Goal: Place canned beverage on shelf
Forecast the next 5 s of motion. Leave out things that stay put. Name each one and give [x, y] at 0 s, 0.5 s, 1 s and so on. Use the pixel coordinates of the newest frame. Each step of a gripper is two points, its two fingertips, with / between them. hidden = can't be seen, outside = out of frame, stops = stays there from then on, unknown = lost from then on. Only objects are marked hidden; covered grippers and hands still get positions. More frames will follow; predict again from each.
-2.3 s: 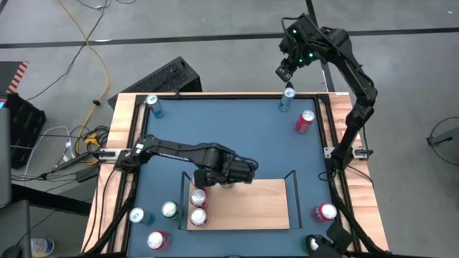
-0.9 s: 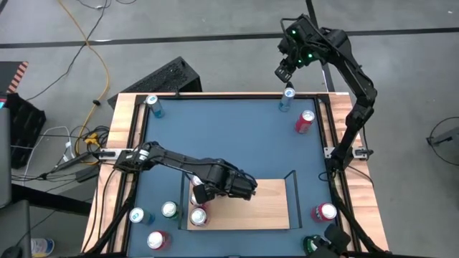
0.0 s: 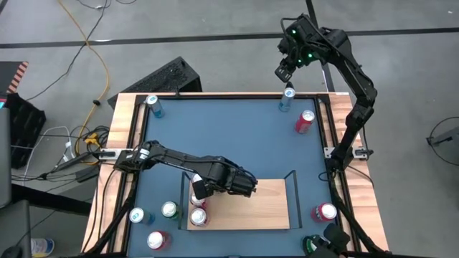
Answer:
green beverage can: hidden [222, 188] [222, 187] [222, 187] [223, 189] [227, 190] [241, 191] [227, 192] [223, 190] stops
robot's left gripper: [214, 188]/[229, 182] [215, 189]/[230, 184] [216, 186]/[231, 181] [214, 188]/[230, 184] [215, 189]/[231, 185] [217, 188]/[233, 186] [231, 188]/[247, 189] [218, 193]/[234, 187] [217, 192]/[230, 182] stops

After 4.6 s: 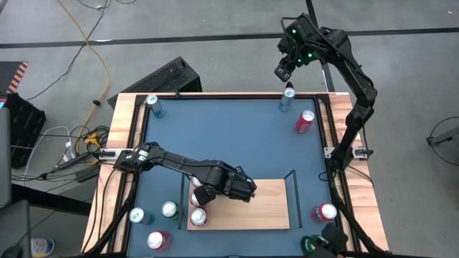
robot's left gripper: [216, 190]/[230, 182] [215, 193]/[229, 184] [214, 192]/[228, 184] [214, 191]/[228, 184] [213, 192]/[228, 185] [214, 193]/[229, 188] [214, 197]/[229, 191] [226, 201]/[242, 197] [237, 204]/[253, 202] [240, 205]/[256, 203] [261, 201]/[275, 204]
robot's right gripper: [278, 66]/[284, 59] [276, 71]/[281, 64] [271, 82]/[274, 75] [280, 106]/[281, 97] [296, 133]/[296, 123] [293, 137]/[294, 127] stops

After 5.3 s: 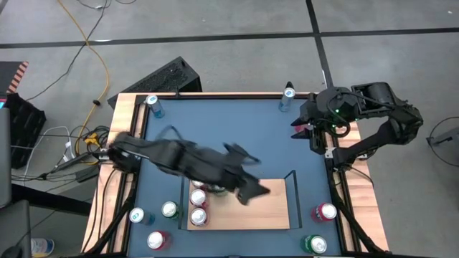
robot's left gripper: [261, 182]/[270, 190] [247, 170]/[252, 179] [241, 133]/[246, 142] [177, 109]/[179, 124] [141, 120]/[140, 139] [138, 132]/[141, 151] [149, 145]/[149, 157] [145, 143]/[142, 154] [145, 142]/[142, 153] [144, 140]/[142, 150] [143, 139]/[140, 148]
robot's right gripper: [291, 136]/[291, 126] [285, 147]/[284, 136] [275, 161]/[271, 150] [243, 161]/[239, 149] [204, 187]/[204, 176] [223, 182]/[223, 171] [217, 194]/[215, 181] [211, 198]/[211, 187] [221, 191]/[223, 181] [220, 193]/[224, 177] [219, 189]/[224, 172]

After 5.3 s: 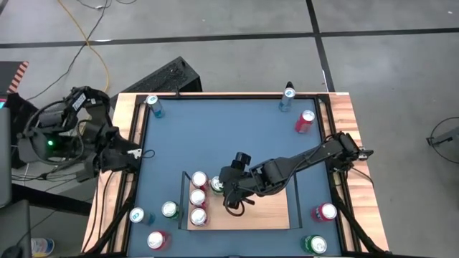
robot's left gripper: [141, 148]/[133, 160] [145, 162]/[135, 179] [154, 166]/[151, 181] [160, 158]/[160, 174] [161, 159]/[161, 174] [161, 157]/[162, 173] stops
robot's right gripper: [220, 187]/[225, 170] [220, 187]/[225, 170] [218, 187]/[223, 171] [214, 192]/[218, 174] [214, 192]/[220, 172] [214, 195]/[219, 177] [217, 194]/[220, 178] [220, 196]/[219, 180] [224, 196]/[221, 181] stops

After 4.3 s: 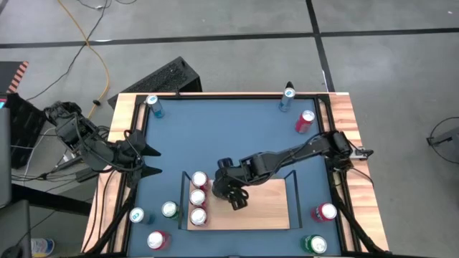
robot's right gripper: [226, 197]/[221, 182] [228, 195]/[219, 182] [226, 192]/[217, 180] [228, 191]/[217, 180] [231, 190]/[219, 181] [231, 190]/[219, 181] [230, 187]/[218, 178] [231, 189]/[218, 180] [228, 188]/[216, 178] [230, 191]/[218, 180] [228, 194]/[215, 183]

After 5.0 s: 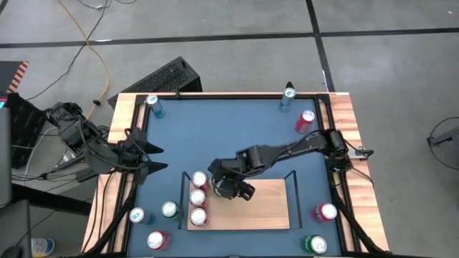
robot's right gripper: [228, 194]/[215, 183] [226, 193]/[214, 181] [231, 195]/[219, 182] [228, 191]/[217, 174] [243, 190]/[236, 170] [241, 200]/[241, 185] [234, 187]/[234, 186] [230, 185]/[230, 185] [228, 182]/[228, 182] [229, 182]/[229, 182] [227, 175]/[227, 175]

